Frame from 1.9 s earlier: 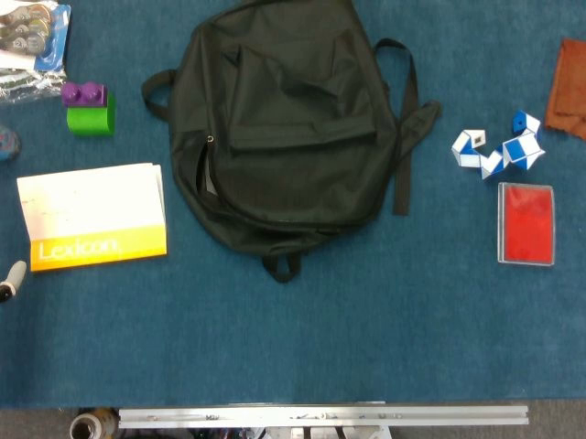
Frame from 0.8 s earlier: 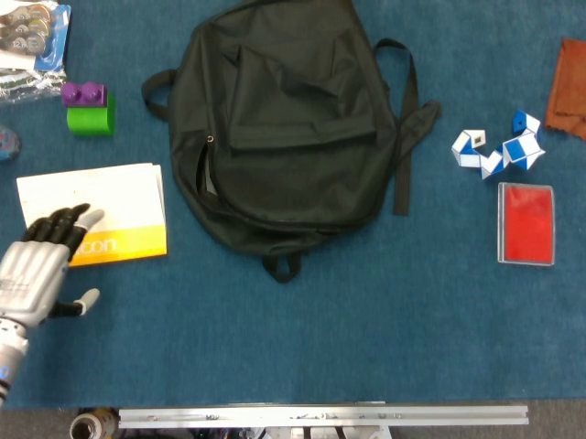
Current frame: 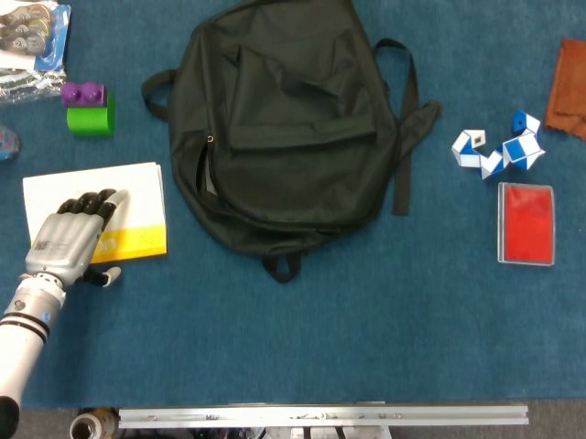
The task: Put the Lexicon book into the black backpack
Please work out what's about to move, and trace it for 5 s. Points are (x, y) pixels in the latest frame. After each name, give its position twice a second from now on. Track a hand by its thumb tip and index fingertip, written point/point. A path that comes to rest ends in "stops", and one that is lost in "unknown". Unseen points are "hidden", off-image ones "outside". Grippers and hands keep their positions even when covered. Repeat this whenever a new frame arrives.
white and yellow Lexicon book: (96, 215) (98, 216) (100, 212) (92, 194) (81, 179) (67, 181) (66, 175) (69, 177) (81, 183) (98, 189) (112, 193)
left robot hand: (117, 270)/(124, 193) (118, 263)/(121, 187) (121, 259)/(122, 184) (114, 235)/(114, 176) (95, 209)/(98, 182) (83, 213)/(81, 198) (79, 203)/(75, 194) (76, 202)/(72, 195) (75, 210)/(71, 203) (81, 220)/(78, 213) (92, 227)/(89, 218)
right robot hand: outside outside outside outside outside outside outside outside outside (465, 257)/(436, 187) (390, 250)/(358, 188)

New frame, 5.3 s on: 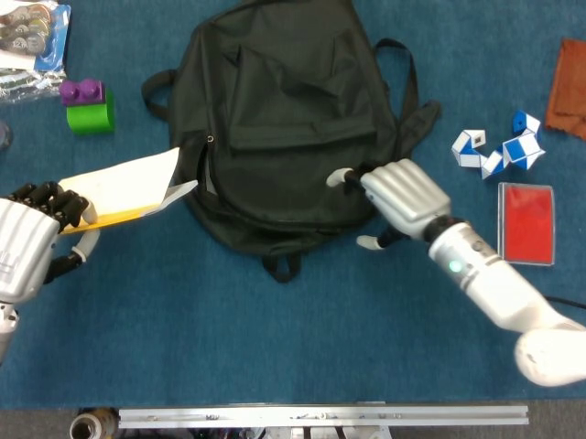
white and yellow Lexicon book: (115, 195) (111, 196) (114, 197) (114, 196) (125, 196) (171, 200) (226, 199) (256, 194) (276, 191) (284, 184) (281, 179)
left robot hand: (94, 228)/(92, 219) (89, 230)/(87, 220) (92, 230)/(90, 222) (92, 228)/(90, 221) (99, 228)/(98, 221) (138, 232)/(136, 222) (188, 232)/(189, 221) (219, 226)/(221, 214) (241, 220)/(242, 208) (257, 212)/(256, 199) (267, 207)/(265, 194)
right robot hand: (360, 241)/(330, 182) (326, 236)/(295, 181) (329, 218)/(303, 166) (324, 192)/(307, 160) (317, 159)/(305, 139) (305, 124)/(294, 103) (294, 102)/(284, 79) (291, 94)/(282, 70) (290, 90)/(281, 67) (291, 87)/(282, 64) (292, 85)/(283, 60)

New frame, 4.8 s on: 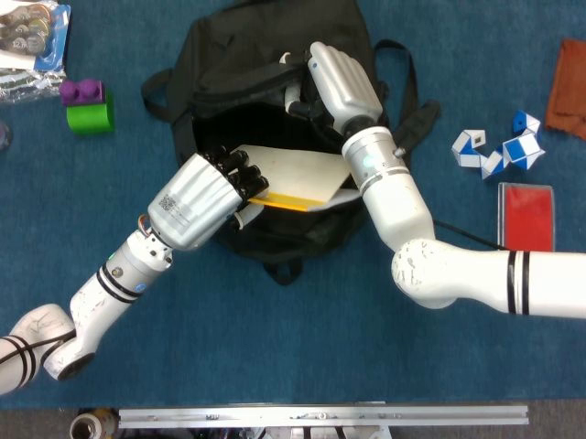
white and yellow Lexicon book: (284, 177) (277, 181) (267, 172) (265, 168) (277, 169) (275, 163) (266, 154) (261, 149) (259, 155) stops
black backpack: (279, 127) (281, 126) (274, 131) (269, 135) stops
left robot hand: (262, 204)/(260, 192) (274, 212)/(272, 197) (278, 205)/(279, 191) (281, 199)/(283, 186) (293, 203)/(297, 191) (293, 199)/(295, 187) (282, 187)/(285, 174) (271, 185)/(274, 172) (258, 202)/(270, 179) (198, 225)/(213, 184) (149, 232)/(162, 183)
right robot hand: (293, 85)/(284, 61) (291, 84)/(283, 59) (289, 83)/(281, 57) (287, 83)/(279, 58) (280, 90)/(272, 65) (285, 86)/(278, 61) (286, 88)/(279, 63) (290, 88)/(282, 62) (291, 89)/(283, 64) (296, 97)/(287, 71) (288, 127)/(283, 68)

